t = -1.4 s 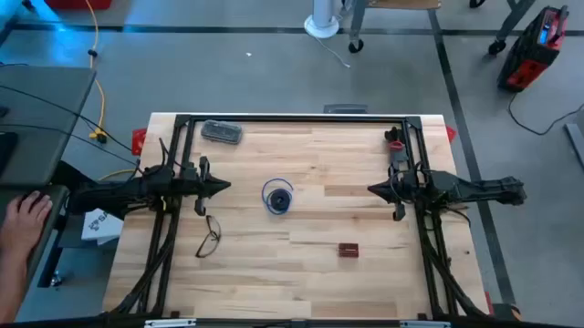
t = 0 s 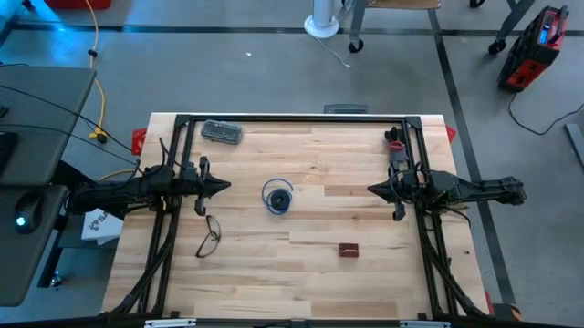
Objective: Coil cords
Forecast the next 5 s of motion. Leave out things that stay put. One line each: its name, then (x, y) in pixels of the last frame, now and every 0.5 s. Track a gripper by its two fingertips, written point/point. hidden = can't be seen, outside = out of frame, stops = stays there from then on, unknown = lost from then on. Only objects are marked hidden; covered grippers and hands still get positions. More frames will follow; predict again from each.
black spool: (279, 200) (279, 200) (279, 200) (279, 200) (279, 200) (279, 200) (279, 200) (279, 191) (279, 180) (279, 168) (267, 187)
blue cord: (276, 195) (276, 195) (276, 195) (276, 195) (276, 195) (276, 195) (276, 195) (279, 190) (283, 185) (287, 179) (279, 195)
robot's left gripper: (231, 186)/(231, 186) (231, 186)/(231, 186) (231, 186)/(231, 186) (220, 168)/(220, 168) (241, 171)/(241, 171) (267, 188)/(271, 185) (266, 197)/(273, 194) (273, 201)/(279, 197) (279, 202)/(279, 202) (278, 168)/(278, 168) (254, 192)/(254, 192)
robot's right gripper: (367, 188)/(367, 188) (370, 184)/(370, 184) (365, 173)/(365, 173) (328, 169)/(328, 169) (313, 149)/(313, 149) (334, 173)/(335, 172) (340, 178)/(342, 173) (338, 177)/(341, 172) (333, 171)/(335, 167) (313, 162)/(313, 158) (311, 158)/(311, 154)

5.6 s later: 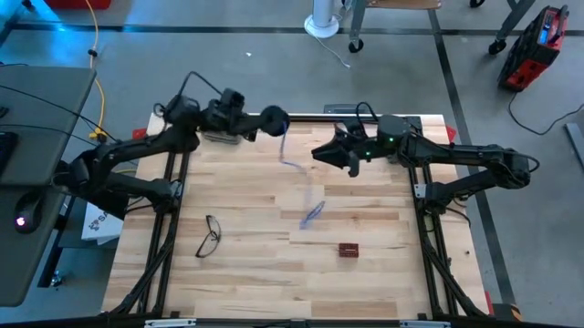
black spool: (274, 121) (268, 156) (264, 131) (277, 106) (274, 96) (269, 106) (283, 122) (289, 124) (293, 124) (295, 124) (302, 113)
blue cord: (300, 178) (295, 184) (297, 174) (296, 173) (297, 164) (293, 173) (295, 180) (296, 180) (297, 182) stops
robot's left gripper: (267, 123)/(267, 123) (262, 162)/(262, 162) (261, 139)/(261, 139) (271, 116)/(271, 116) (265, 102)/(265, 102) (262, 117)/(262, 117) (278, 134)/(278, 134) (281, 132)/(281, 132) (287, 135)/(287, 135) (287, 134)/(287, 134) (275, 122)/(276, 129)
robot's right gripper: (313, 155)/(312, 152) (315, 154)/(313, 150) (321, 141)/(318, 136) (315, 129)/(315, 124) (297, 131)/(298, 123) (305, 123)/(307, 113) (305, 119)/(308, 109) (302, 123)/(304, 114) (302, 122)/(304, 116) (303, 119)/(303, 119) (314, 105)/(314, 105)

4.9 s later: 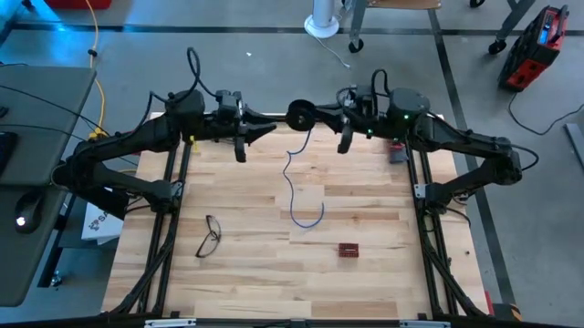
black spool: (301, 116) (306, 103) (306, 94) (306, 93) (304, 98) (303, 108) (303, 117) (300, 130) (298, 143) (295, 152) (287, 149)
blue cord: (299, 180) (307, 174) (306, 171) (307, 169) (305, 172) (301, 174) (298, 175) (297, 173) (296, 172) (296, 169) (298, 159)
robot's left gripper: (275, 120)/(276, 126) (280, 131)/(282, 144) (293, 133)/(297, 146) (298, 136)/(301, 148) (300, 136)/(304, 147) (298, 142)/(298, 143) (281, 132)/(281, 132) (277, 134)/(277, 134) (278, 122)/(278, 122) (285, 113)/(285, 113) (292, 110)/(292, 110)
robot's right gripper: (312, 108)/(312, 108) (317, 103)/(317, 103) (316, 93)/(316, 93) (315, 93)/(315, 93) (314, 96)/(314, 96) (314, 96)/(314, 96) (314, 110)/(314, 110) (312, 122)/(312, 122) (310, 139)/(310, 139) (304, 148)/(304, 148) (295, 148)/(295, 148)

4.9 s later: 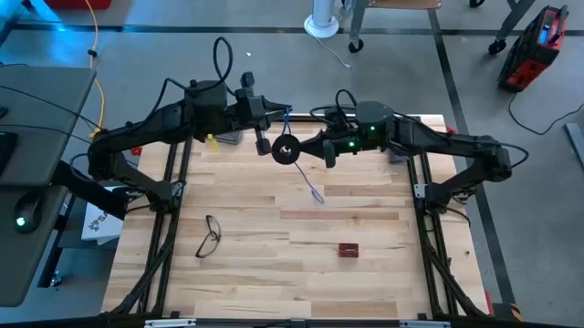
black spool: (287, 149) (287, 148) (289, 150) (296, 140) (299, 140) (298, 140) (297, 136) (291, 126) (297, 127) (304, 129) (305, 127)
blue cord: (299, 160) (292, 151) (274, 151) (270, 166) (286, 180) (289, 182) (289, 181) (286, 178) (290, 179) stops
robot's left gripper: (290, 107)/(291, 108) (282, 106)/(283, 107) (266, 114)/(268, 120) (256, 143)/(259, 151) (257, 149)/(260, 157) (285, 139)/(287, 148) (290, 142)/(290, 143) (282, 132)/(282, 132) (291, 137)/(291, 137) (298, 139)/(298, 139) (300, 140)/(300, 140)
robot's right gripper: (296, 149)/(296, 149) (296, 148)/(296, 148) (298, 148)/(298, 148) (305, 138)/(305, 138) (309, 136)/(309, 136) (308, 133)/(308, 133) (307, 134)/(307, 134) (317, 126)/(319, 117) (312, 136)/(313, 124) (312, 137)/(313, 128) (312, 137)/(313, 129)

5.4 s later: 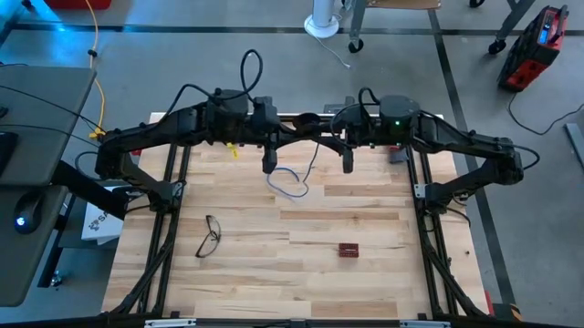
black spool: (307, 126) (305, 124) (303, 123) (303, 123) (303, 124) (302, 129) (304, 130) (306, 129) (309, 126) (302, 117) (294, 111)
blue cord: (295, 177) (296, 173) (296, 171) (296, 171) (296, 171) (296, 173) (297, 174) (297, 175) (298, 172) (299, 168) (299, 165)
robot's left gripper: (301, 137)/(301, 137) (297, 134)/(297, 134) (296, 133)/(296, 133) (296, 133)/(296, 133) (296, 133)/(296, 133) (295, 140)/(295, 140) (299, 140)/(299, 140) (298, 138)/(298, 138) (282, 129)/(283, 134) (296, 136)/(298, 145) (304, 133)/(306, 143)
robot's right gripper: (312, 140)/(313, 132) (317, 136)/(318, 128) (319, 137)/(320, 129) (319, 140)/(320, 132) (316, 142)/(317, 135) (319, 138)/(320, 130) (314, 141)/(315, 133) (314, 138)/(314, 137) (318, 132)/(318, 132) (319, 116)/(319, 116) (305, 117)/(305, 117)

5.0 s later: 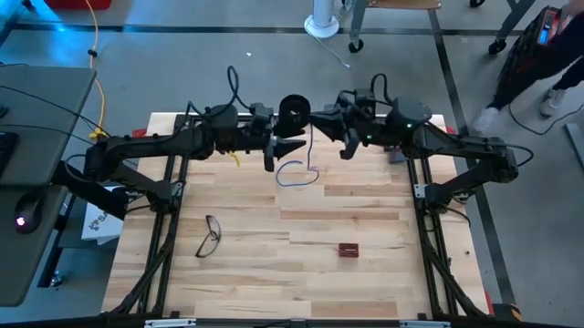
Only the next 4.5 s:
black spool: (294, 111) (295, 110) (295, 110) (299, 111) (303, 118) (304, 136) (305, 152) (306, 158) (310, 174) (305, 177)
blue cord: (299, 165) (298, 165) (298, 164) (295, 165) (291, 167) (285, 169) (280, 171) (276, 176) (279, 173) (288, 170)
robot's left gripper: (304, 133)/(306, 143) (311, 144)/(311, 155) (310, 150)/(310, 151) (309, 152)/(310, 152) (287, 158)/(287, 158) (274, 163)/(274, 163) (275, 161)/(275, 161) (277, 167)/(277, 167) (276, 163)/(276, 163) (300, 148)/(300, 148)
robot's right gripper: (305, 117)/(305, 117) (306, 115)/(306, 115) (306, 115)/(306, 115) (306, 115)/(306, 115) (316, 113)/(316, 113) (314, 134)/(314, 134) (316, 155)/(316, 155) (317, 157)/(317, 157) (322, 173)/(322, 173) (317, 182)/(317, 182)

